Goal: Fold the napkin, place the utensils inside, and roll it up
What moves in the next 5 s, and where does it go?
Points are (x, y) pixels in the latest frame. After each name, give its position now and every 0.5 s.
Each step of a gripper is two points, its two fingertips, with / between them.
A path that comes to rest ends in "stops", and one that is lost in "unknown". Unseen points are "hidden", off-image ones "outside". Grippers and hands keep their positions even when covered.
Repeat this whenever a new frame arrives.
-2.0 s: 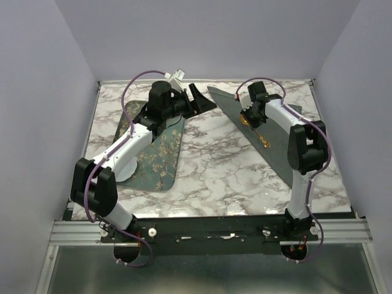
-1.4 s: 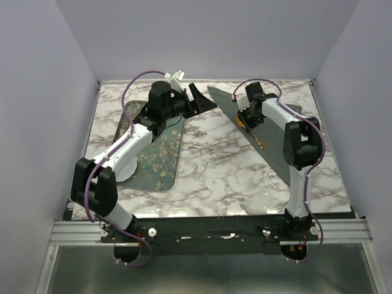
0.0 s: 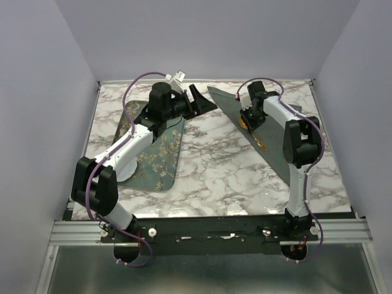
robot's left gripper: (206, 110)/(216, 106) (204, 110)/(218, 108) (206, 103)/(217, 99) (207, 104)/(214, 99) (207, 97)/(211, 91) (207, 95)/(210, 89) (208, 93)/(208, 93) (200, 98)/(200, 98) (204, 96)/(204, 96) (206, 97)/(206, 97) (222, 100)/(222, 100)
robot's right gripper: (249, 132)/(251, 131) (252, 121)/(260, 120) (255, 137)/(263, 139) (255, 137)/(264, 138) (258, 135)/(266, 136) (258, 134)/(266, 136) (259, 133)/(267, 135) (258, 137)/(267, 138) (258, 137)/(267, 138) (258, 137)/(267, 138) (265, 134)/(274, 136)

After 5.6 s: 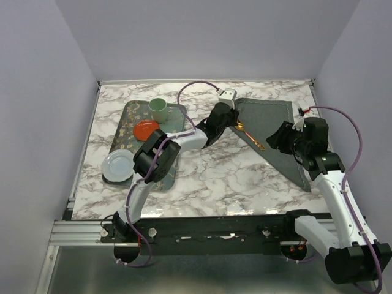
robot's left gripper: (238, 113)/(238, 113) (247, 121)/(247, 121) (253, 129)/(253, 129) (256, 132)/(256, 132) (259, 140)/(259, 140) (257, 142)/(268, 147) (236, 118)/(249, 118) (230, 127)/(242, 123) (231, 126)/(241, 122) stops
robot's right gripper: (268, 139)/(276, 141) (270, 141)/(278, 144) (270, 141)/(278, 144) (271, 142)/(279, 145) (271, 143)/(280, 146) (271, 144)/(279, 147) (262, 152)/(270, 160) (259, 149)/(261, 160) (258, 147)/(259, 157) (259, 151)/(259, 153) (262, 128)/(262, 128)

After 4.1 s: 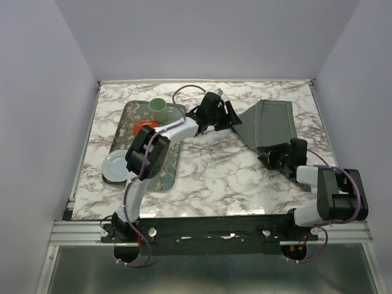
dark grey cloth napkin: (274, 136) (274, 136) (274, 136) (274, 136) (272, 134) (271, 132) (270, 133) (270, 133) (270, 133) (268, 131) (267, 130)
robot's left gripper: (231, 126)/(241, 122) (230, 125)/(240, 121) (229, 124)/(239, 120) (232, 122)/(237, 119) (225, 124)/(230, 121) (223, 121)/(228, 118) (224, 110)/(233, 108) (221, 96)/(230, 98) (224, 93)/(233, 97) (230, 93)/(230, 93) (211, 93)/(211, 93)
robot's right gripper: (259, 148)/(259, 157) (260, 150)/(260, 151) (262, 120)/(262, 120) (259, 114)/(259, 114) (250, 91)/(250, 91) (236, 86)/(236, 86) (233, 89)/(233, 89) (233, 94)/(233, 94) (233, 92)/(233, 92) (232, 91)/(234, 91) (263, 95)/(270, 99)

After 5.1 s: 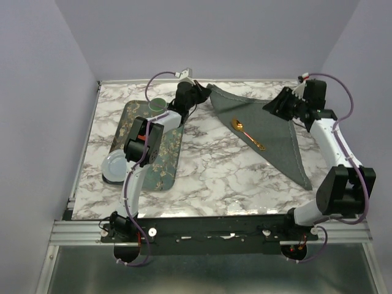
dark grey cloth napkin: (266, 129) (266, 128) (271, 133) stops
robot's left gripper: (210, 90)/(210, 90) (211, 86)/(211, 86) (238, 104)/(238, 104) (255, 116)/(255, 116) (258, 123)/(258, 123) (256, 131)/(256, 131) (255, 139)/(262, 140) (241, 126)/(252, 125) (231, 132)/(240, 128) (230, 130)/(239, 126) (229, 130)/(235, 126)
robot's right gripper: (264, 108)/(270, 112) (266, 134)/(272, 138) (275, 138)/(281, 143) (276, 140)/(283, 145) (275, 144)/(281, 150) (274, 145)/(279, 151) (269, 145)/(277, 152) (262, 141)/(270, 153) (259, 154)/(263, 168) (258, 151)/(259, 162) (259, 154)/(259, 156)

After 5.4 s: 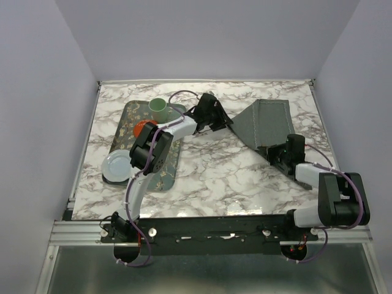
dark grey cloth napkin: (273, 135) (273, 135) (273, 135) (272, 134) (270, 132) (268, 130) (267, 130) (268, 131) (270, 133) stops
robot's left gripper: (226, 126)/(232, 122) (227, 128)/(232, 125) (234, 123)/(235, 122) (234, 115)/(235, 114) (213, 103)/(218, 100) (208, 108)/(212, 104) (205, 107)/(210, 104) (205, 112)/(209, 108) (206, 113)/(211, 110) stops
robot's right gripper: (260, 148)/(260, 148) (260, 126)/(260, 126) (256, 117)/(256, 117) (251, 96)/(251, 96) (234, 85)/(234, 85) (220, 85)/(220, 85) (210, 90)/(210, 90) (215, 99)/(215, 99) (241, 109)/(241, 109) (252, 117)/(252, 117) (257, 129)/(257, 129)

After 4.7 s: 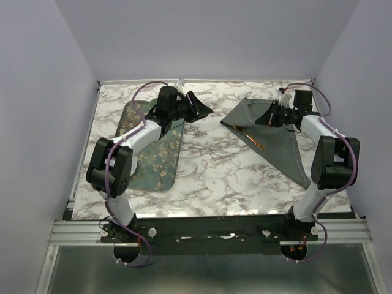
robot's left gripper: (207, 114)/(212, 110) (208, 115)/(212, 111) (208, 115)/(212, 112) (217, 118)/(218, 117) (240, 138)/(240, 138) (237, 128)/(237, 128) (235, 128)/(235, 128) (234, 129)/(234, 129) (234, 130)/(236, 129) (248, 140)/(254, 141) (242, 138)/(248, 139)
robot's right gripper: (256, 122)/(256, 122) (258, 131)/(258, 131) (259, 134)/(259, 134) (254, 118)/(254, 118) (252, 117)/(252, 117) (259, 120)/(259, 120) (265, 133)/(265, 133) (266, 143)/(266, 143) (264, 143)/(274, 148) (298, 156)/(309, 171) (308, 181)/(309, 195)

